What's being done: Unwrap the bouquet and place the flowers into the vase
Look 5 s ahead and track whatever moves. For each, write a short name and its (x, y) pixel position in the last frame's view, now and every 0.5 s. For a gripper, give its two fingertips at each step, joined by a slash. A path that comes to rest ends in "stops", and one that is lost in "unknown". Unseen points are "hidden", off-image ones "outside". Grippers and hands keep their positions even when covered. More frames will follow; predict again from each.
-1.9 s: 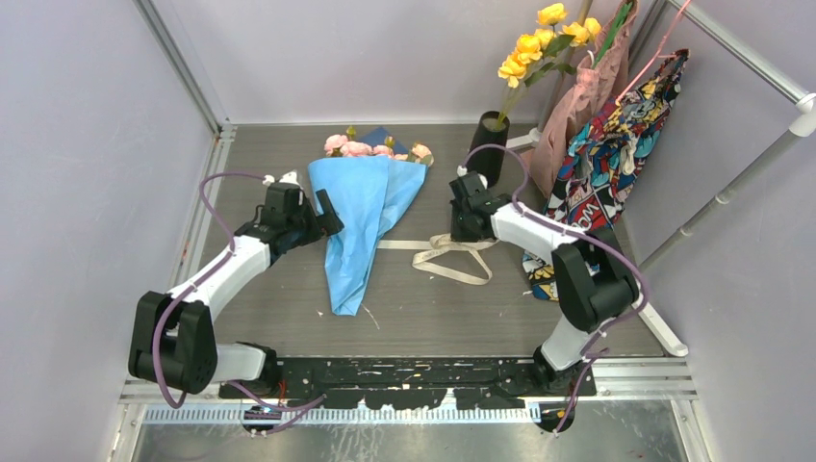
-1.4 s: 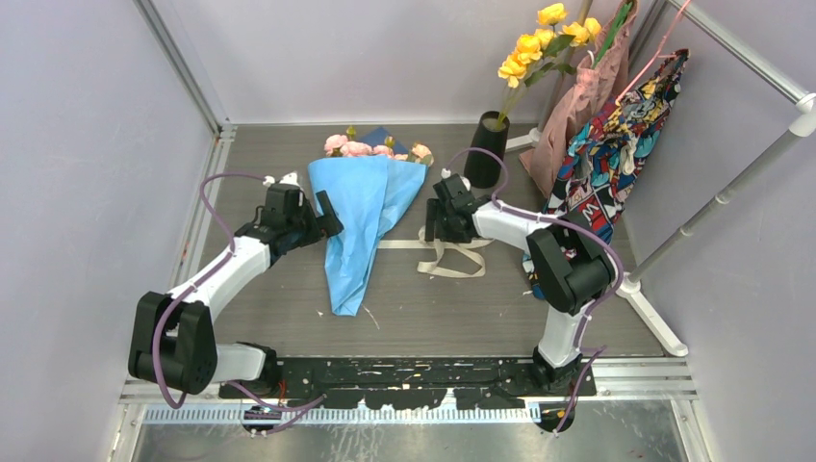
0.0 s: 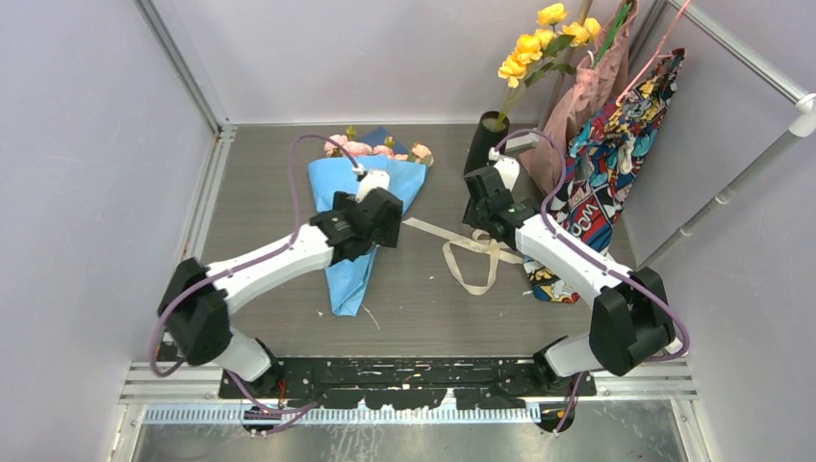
blue wrapping paper: (362, 217) (362, 217) (362, 217) (362, 217) (362, 217) (350, 218) (337, 219) (331, 221) (326, 222) stops
robot's left gripper: (347, 224)/(386, 229) (320, 226)/(352, 235) (330, 227)/(366, 235) (346, 238)/(379, 249) (360, 245)/(361, 245) (303, 233)/(304, 233) (253, 281)/(280, 261) (294, 249)/(319, 233) (307, 246)/(332, 232) (316, 250)/(329, 243) (320, 229)/(321, 229)
robot's right gripper: (473, 215)/(484, 218) (471, 221)/(482, 223) (467, 225)/(478, 227) (466, 228)/(478, 231) (465, 233)/(477, 236) (461, 236)/(472, 239) (433, 228)/(445, 229) (431, 232)/(443, 233) stops

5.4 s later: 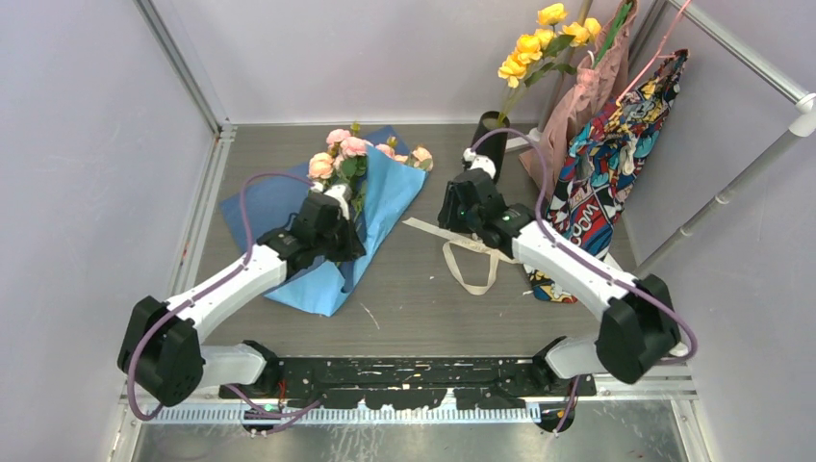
blue wrapping paper: (324, 222) (350, 223) (354, 227) (354, 227) (354, 227) (355, 224) (357, 216) (358, 207) stops
peach-pink flower stem: (389, 202) (389, 202) (389, 202) (389, 202) (389, 202) (389, 198) (388, 189) (388, 180) stops
pale peach flower stem: (323, 212) (323, 212) (323, 212) (323, 212) (323, 212) (323, 209) (323, 202) (324, 196) stops
pink flower stem: (345, 190) (345, 190) (345, 190) (345, 190) (345, 190) (345, 188) (345, 182) (345, 175) stops
pink flower stem: (366, 198) (366, 198) (366, 198) (366, 198) (366, 198) (366, 195) (367, 187) (367, 179) stops
robot's left gripper: (363, 251)/(364, 251) (389, 285)/(391, 285) (366, 287)/(402, 291) (310, 267)/(347, 260) (294, 267)/(328, 253) (299, 268)/(330, 252) (302, 250)/(330, 232) (308, 236)/(335, 217) (307, 230)/(333, 211) (296, 238)/(323, 217) (275, 246)/(303, 224)
robot's right gripper: (440, 218)/(452, 219) (454, 210)/(468, 212) (439, 229)/(460, 232) (420, 237)/(447, 238) (415, 234)/(432, 234) (423, 234)/(423, 234) (415, 217)/(415, 217) (419, 196)/(419, 196) (419, 193)/(419, 193) (424, 204)/(424, 204) (366, 239)/(368, 239)

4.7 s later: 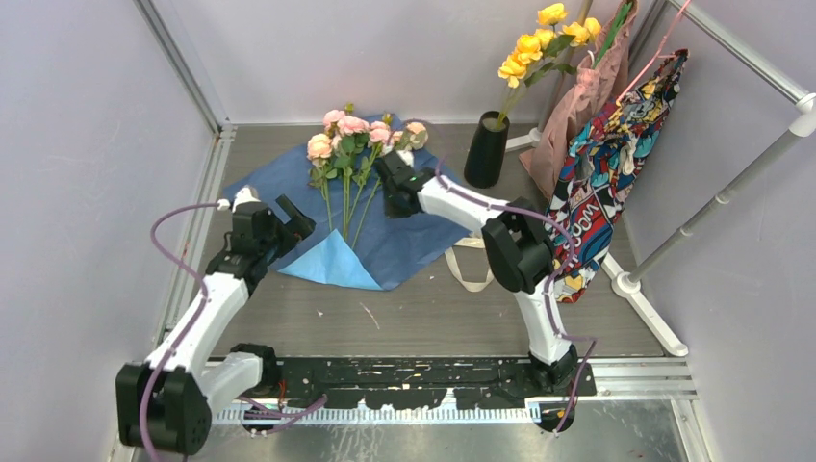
blue wrapping paper: (358, 205) (358, 205) (356, 217) stops
peach-pink flower stem: (388, 177) (388, 177) (388, 177) (388, 177) (388, 177) (388, 177) (388, 177) (388, 177) (384, 177) (377, 180) (364, 192)
robot's left gripper: (284, 243)/(312, 222) (273, 252)/(302, 230) (271, 248)/(301, 226) (288, 259)/(316, 238) (292, 273)/(320, 251) (287, 275)/(316, 253) (285, 275)/(315, 254) (286, 275)/(315, 255) (286, 274)/(315, 254) (287, 272)/(317, 252) (310, 260)/(335, 242)
robot's right gripper: (393, 215)/(395, 215) (359, 269)/(360, 268) (342, 315)/(343, 315) (342, 320)/(342, 320) (350, 258)/(360, 255) (357, 194)/(372, 192) (370, 199)/(384, 198) (366, 206)/(378, 205) (368, 206)/(368, 206) (375, 210)/(375, 210) (362, 200)/(362, 199)

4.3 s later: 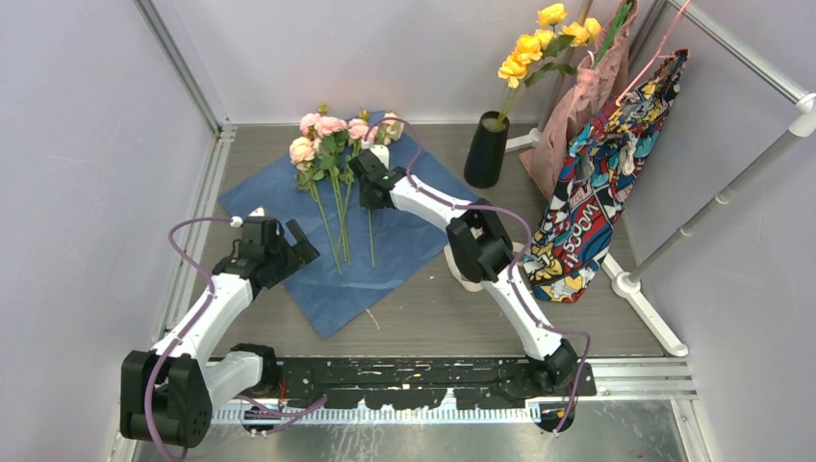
peach-pink flower stem: (381, 176) (368, 188) (355, 199) (349, 204) (349, 203) (350, 203) (351, 207) (350, 206) (349, 199) (357, 199) (356, 202)
robot's left gripper: (287, 273)/(316, 253) (299, 266)/(327, 247) (328, 233)/(343, 217) (333, 233)/(345, 220) (338, 229)/(345, 219) (347, 222)/(348, 221) (351, 222)/(352, 222) (347, 228)/(348, 228) (346, 232)/(346, 232) stops
robot's right gripper: (369, 205)/(369, 205) (370, 203)/(370, 203) (357, 229)/(358, 229) (351, 235)/(351, 235) (353, 238)/(353, 238) (352, 238)/(353, 238) (351, 239)/(358, 236) (353, 221)/(365, 216) (346, 210)/(359, 205) (344, 217)/(356, 212) (342, 220)/(354, 216)

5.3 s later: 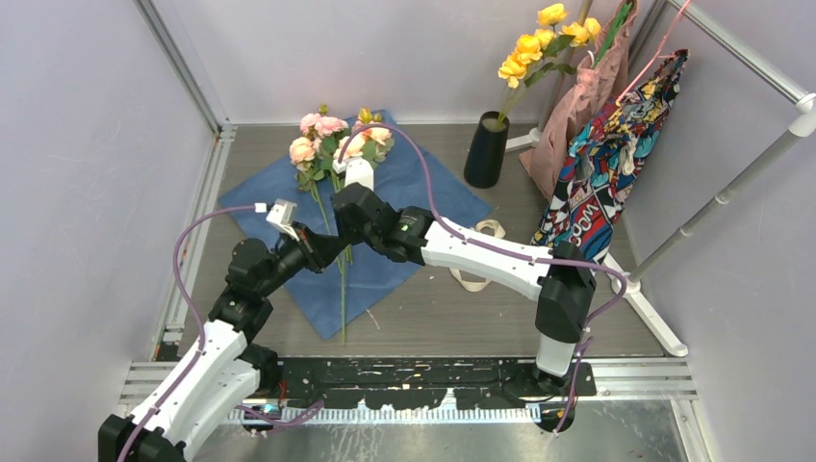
peach-pink flower stem: (357, 207) (341, 198) (369, 162) (433, 81) (473, 29) (498, 13) (503, 15) (508, 41) (509, 72) stops
robot's left gripper: (346, 239)/(346, 239) (344, 239)/(345, 239) (330, 235)/(354, 242) (331, 238)/(356, 243) (335, 240)/(359, 246) (334, 238)/(358, 246) (335, 239)/(358, 246) (335, 239)/(358, 246) (336, 241)/(359, 248) (320, 242)/(348, 238) (314, 237)/(336, 230)
robot's right gripper: (339, 225)/(352, 221) (340, 223)/(342, 222) (362, 187)/(364, 187) (423, 106)/(426, 106) (477, 17)/(481, 17) (506, 8)/(509, 8) outside (514, 33)/(517, 33) (491, 83)/(521, 85) (508, 71)/(542, 77) (489, 79)/(519, 83)

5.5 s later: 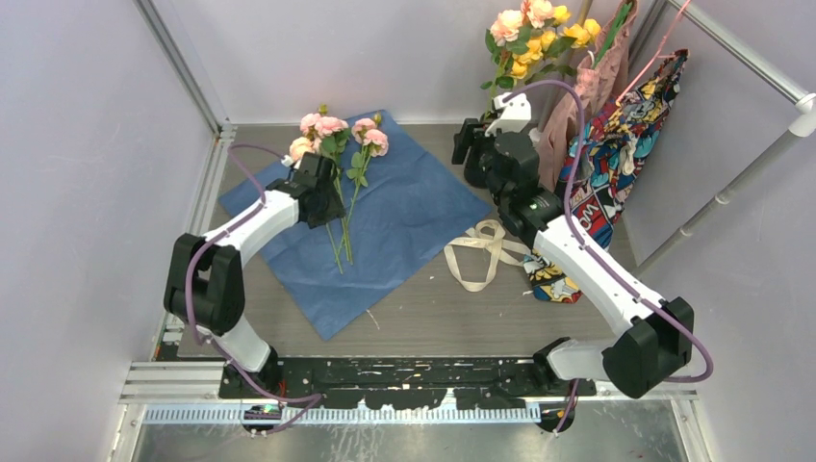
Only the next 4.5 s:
pale peach flower stem: (315, 194) (315, 194) (315, 194) (314, 196) (322, 155) (336, 149) (345, 152) (338, 151) (327, 145) (358, 121)
robot's left gripper: (326, 221)/(340, 215) (326, 233)/(341, 226) (326, 234)/(338, 228) (330, 234)/(331, 233) (319, 199)/(320, 199) (328, 206)/(329, 206) (332, 207)/(333, 207) (331, 207)/(332, 207) (332, 212)/(333, 212) (339, 206)/(341, 207)
robot's right gripper: (457, 135)/(485, 135) (459, 146)/(487, 147) (459, 155)/(486, 156) (454, 161)/(481, 162) (405, 181)/(432, 176) (341, 177)/(369, 168) (327, 179)/(351, 173) (332, 173)/(341, 171) (329, 175)/(329, 175) (355, 175)/(356, 175)

